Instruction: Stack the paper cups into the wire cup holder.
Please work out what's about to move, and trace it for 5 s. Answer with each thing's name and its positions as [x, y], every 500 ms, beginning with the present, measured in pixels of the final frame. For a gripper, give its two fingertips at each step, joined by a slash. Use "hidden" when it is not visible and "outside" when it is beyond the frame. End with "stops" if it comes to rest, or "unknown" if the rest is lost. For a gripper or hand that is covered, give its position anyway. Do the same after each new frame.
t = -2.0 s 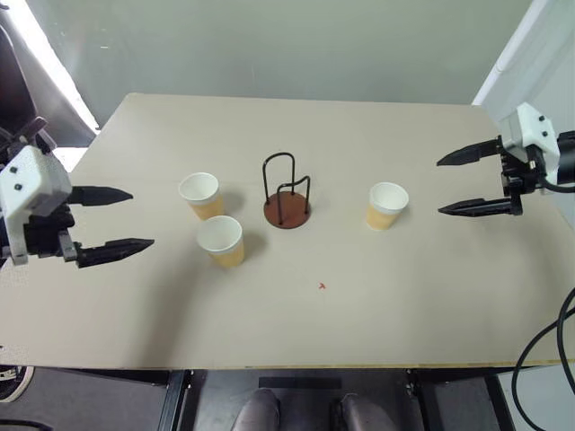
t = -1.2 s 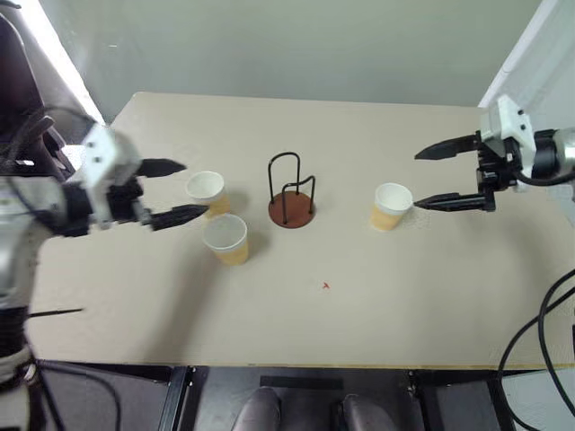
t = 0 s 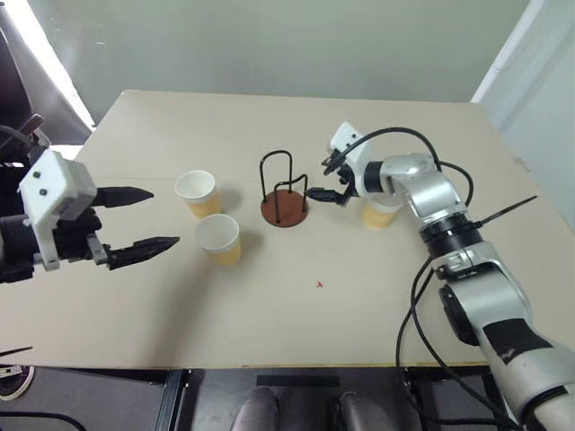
wire cup holder with wooden base: [286, 197] [286, 197] [288, 205] [307, 268] [311, 280] stops
yellow and white paper cup: [386, 206] [386, 206] [386, 206] [377, 204] [375, 204] [375, 204] [375, 204] [364, 194] [346, 179] [321, 236] [314, 252]
yellow and white paper cup: [202, 196] [202, 196] [202, 196] [192, 197] stops
left gripper: [155, 195]/[180, 238] [141, 197]/[172, 239] [139, 192]/[167, 235] [191, 228]/[203, 279] [208, 227]/[217, 278] [218, 222]/[226, 274] [219, 221]/[230, 274] [216, 220]/[228, 272] [213, 216]/[226, 268] [215, 224]/[226, 274] [208, 225]/[216, 273]
right gripper: [322, 163]/[305, 192] [299, 181]/[295, 189] [309, 188]/[310, 193] [324, 243]/[326, 249] [321, 246]/[333, 270] [364, 198]/[376, 238] [367, 194]/[376, 230] [368, 190]/[365, 218] [370, 173]/[357, 196] [341, 233]/[332, 253] [375, 203]/[377, 240]

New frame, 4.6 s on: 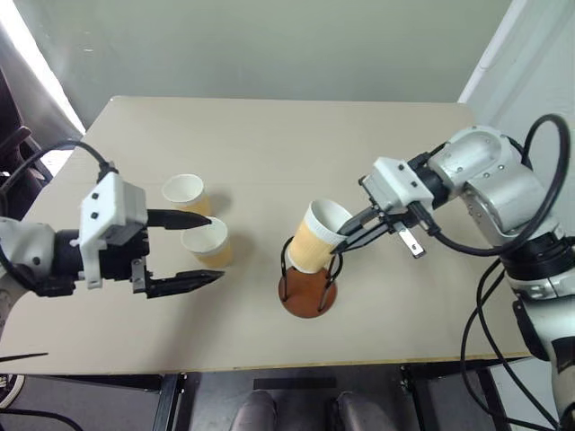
yellow and white paper cup: [319, 235] [312, 256] [307, 273] [311, 273] [316, 274] stops
yellow and white paper cup: [210, 242] [210, 242] [210, 242] [248, 224] [285, 206] [317, 201] [325, 242] [326, 251] [325, 267] stops
yellow and white paper cup: [190, 198] [190, 198] [190, 198] [194, 198] [198, 198] stops
left gripper: [212, 222]/[225, 273] [208, 225]/[214, 272] [210, 232]/[209, 274] [245, 220]/[246, 252] [280, 208]/[283, 230] [309, 209]/[313, 223] [316, 252]/[316, 263] [323, 255]/[315, 269] [321, 222]/[295, 254] [210, 156]/[213, 188] [200, 183]/[205, 207]
right gripper: [337, 233]/[331, 252] [385, 196]/[389, 237] [423, 176]/[435, 234] [429, 194]/[438, 256] [435, 213]/[442, 277] [439, 227]/[445, 294] [440, 226]/[444, 293] [440, 222]/[442, 287] [435, 215]/[436, 279] [424, 207]/[427, 267] [419, 215]/[423, 274]

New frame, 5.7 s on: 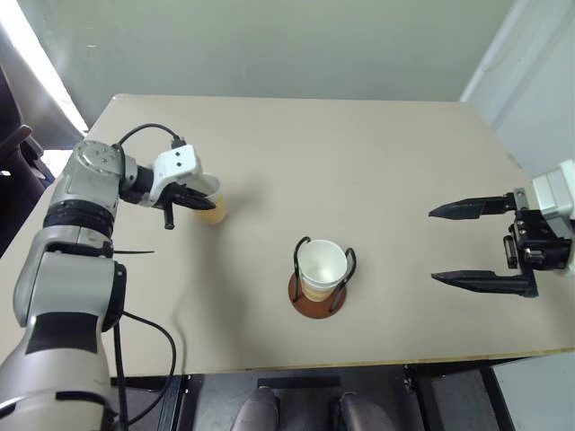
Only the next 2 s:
yellow and white paper cup: [206, 198] [299, 182] [323, 229] [325, 258] [319, 262]
left gripper: [209, 197]/[216, 207] [289, 180]/[298, 200] [315, 231]/[318, 247] [336, 236]/[304, 270] [239, 206]/[228, 247]
right gripper: [429, 215]/[431, 275] [439, 218]/[444, 281] [444, 220]/[448, 284] [442, 219]/[445, 284] [443, 208]/[448, 263]

